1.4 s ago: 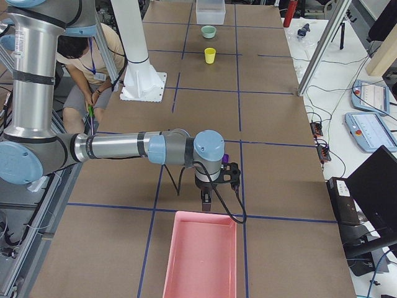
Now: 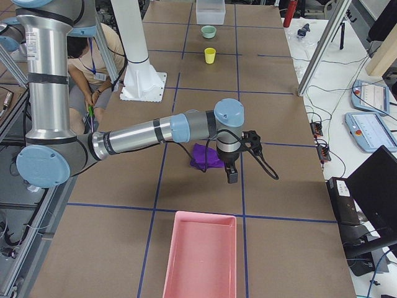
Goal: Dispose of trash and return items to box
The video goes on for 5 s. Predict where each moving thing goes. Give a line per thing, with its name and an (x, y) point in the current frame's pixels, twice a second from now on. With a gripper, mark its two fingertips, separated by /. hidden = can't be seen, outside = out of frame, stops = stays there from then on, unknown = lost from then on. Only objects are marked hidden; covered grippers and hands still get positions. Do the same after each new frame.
yellow cup: (210, 56) (210, 56) (210, 56) (210, 56) (214, 50) (217, 44) (220, 33) (222, 13) (220, 2) (213, 4) (207, 7)
robot's left gripper: outside/(237, 4) (246, 9)/(242, 13) (230, 33)/(228, 37) (216, 46)/(217, 50) (210, 49)/(211, 54) (211, 50)/(211, 50) (224, 26)/(224, 26) outside/(228, 0) outside outside (208, 6)/(208, 6)
robot's right gripper: (225, 162)/(231, 181) (232, 155)/(240, 174) (233, 154)/(242, 173) (234, 152)/(243, 170) (232, 154)/(241, 172) (231, 154)/(241, 172) (230, 155)/(239, 173) (230, 152)/(239, 170) stops

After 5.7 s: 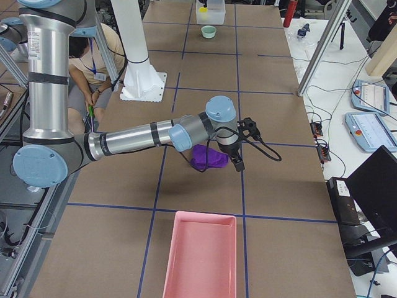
purple cloth: (208, 157) (208, 157) (208, 157) (208, 157) (208, 158) (209, 158) (209, 166) (209, 180) (210, 193) (208, 219) (205, 246)
robot's left gripper: (205, 10)/(205, 10) (206, 10)/(205, 11) (217, 5)/(211, 10) (225, 1)/(218, 6) outside/(221, 3) outside/(222, 3) outside/(222, 3) outside outside stops
robot's right gripper: (230, 152)/(239, 169) (229, 151)/(239, 169) (225, 133)/(235, 149) (213, 132)/(220, 146) (205, 147)/(211, 161) (204, 156)/(208, 165) (207, 158)/(207, 158) (211, 156)/(212, 157) (218, 179)/(218, 179) (214, 216)/(214, 216) (210, 205)/(218, 221)

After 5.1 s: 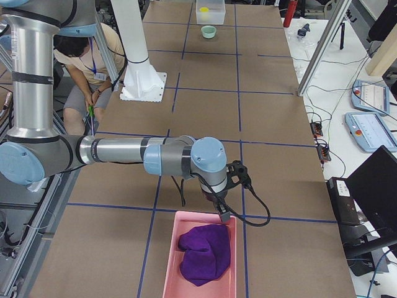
light green bowl: (208, 32) (208, 32) (208, 32) (209, 32) (209, 32) (209, 28) (212, 15) (215, 2) (214, 3) (214, 6) (214, 8)
robot's left gripper: outside (222, 6)/(220, 10) (216, 20)/(215, 23) (213, 25)/(212, 29) (211, 30)/(211, 31) (210, 28)/(210, 28) (214, 10)/(214, 10) outside outside outside outside
robot's right gripper: (213, 195)/(223, 217) (223, 181)/(232, 202) (224, 179)/(233, 199) (223, 179)/(233, 199) (223, 179)/(232, 199) (221, 178)/(230, 198) (221, 178)/(230, 198) (220, 179)/(230, 199) (220, 179)/(230, 198) (220, 178)/(230, 197) (222, 176)/(231, 196)

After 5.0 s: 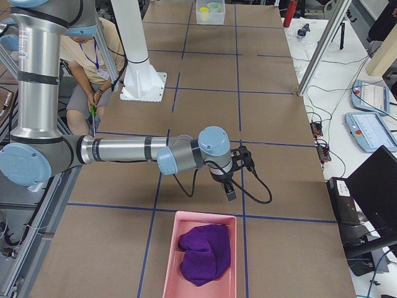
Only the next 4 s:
robot's right gripper: (223, 176)/(231, 196) (226, 173)/(234, 193) (220, 177)/(225, 198) (211, 179)/(215, 200) (209, 179)/(212, 200) stops

